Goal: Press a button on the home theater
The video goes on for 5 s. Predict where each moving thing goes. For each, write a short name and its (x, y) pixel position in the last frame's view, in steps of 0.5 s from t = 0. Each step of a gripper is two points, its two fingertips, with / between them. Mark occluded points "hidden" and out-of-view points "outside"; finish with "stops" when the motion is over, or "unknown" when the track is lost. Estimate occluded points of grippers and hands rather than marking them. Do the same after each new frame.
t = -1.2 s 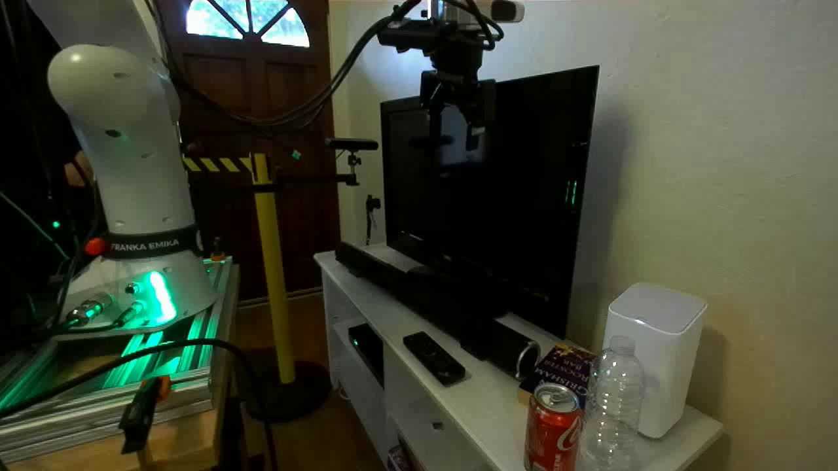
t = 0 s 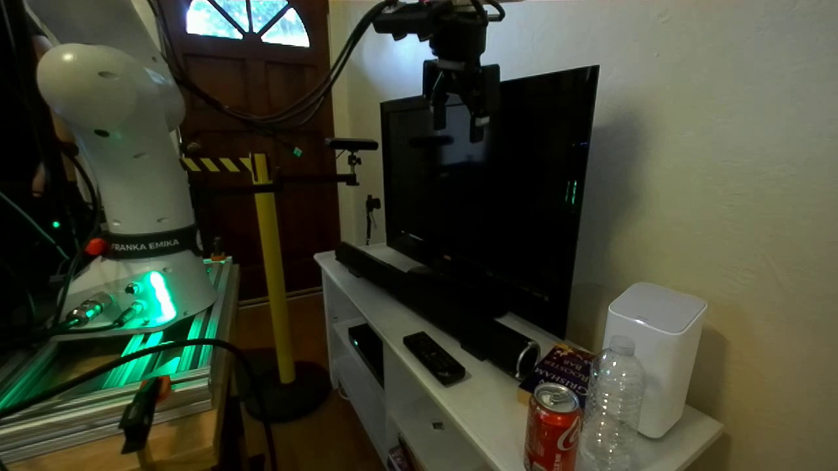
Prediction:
gripper: (476, 144)/(442, 132) (474, 97)/(443, 91) (474, 97)/(444, 91) (441, 128)/(407, 116) (415, 153)/(380, 144) (416, 157)/(381, 150) (416, 177)/(384, 170) (423, 204)/(395, 198) (422, 233)/(396, 226) (422, 232)/(397, 226) (418, 235)/(400, 232)

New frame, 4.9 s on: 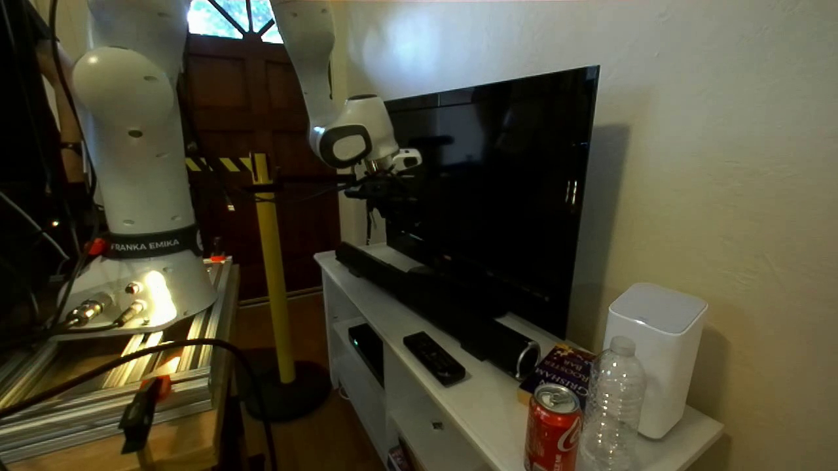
gripper: (418, 233)/(398, 230) (424, 253)/(418, 252) (419, 263)/(419, 263) (418, 271)/(418, 271) (418, 274)/(418, 273) (421, 269)/(421, 269) (420, 276)/(420, 276) (420, 276)/(420, 276) (423, 276)/(423, 276) (421, 272)/(420, 272) (412, 250)/(412, 250)

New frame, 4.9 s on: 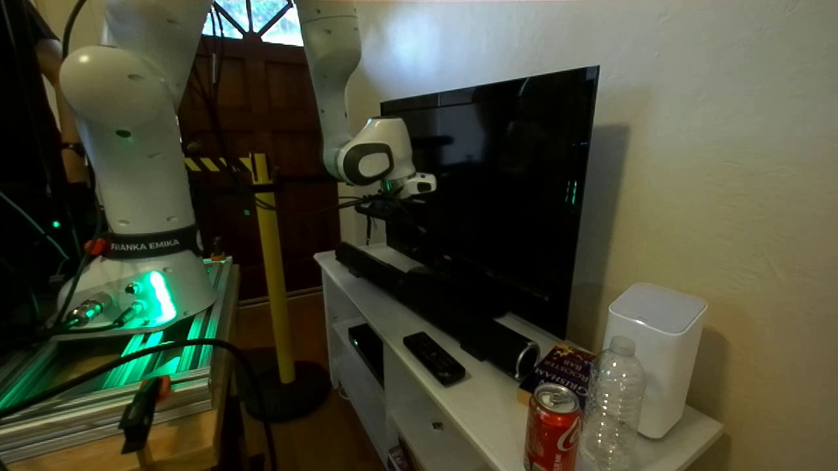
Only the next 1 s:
gripper: (415, 257)/(414, 257) (414, 226)/(405, 224) (426, 185)/(401, 188)

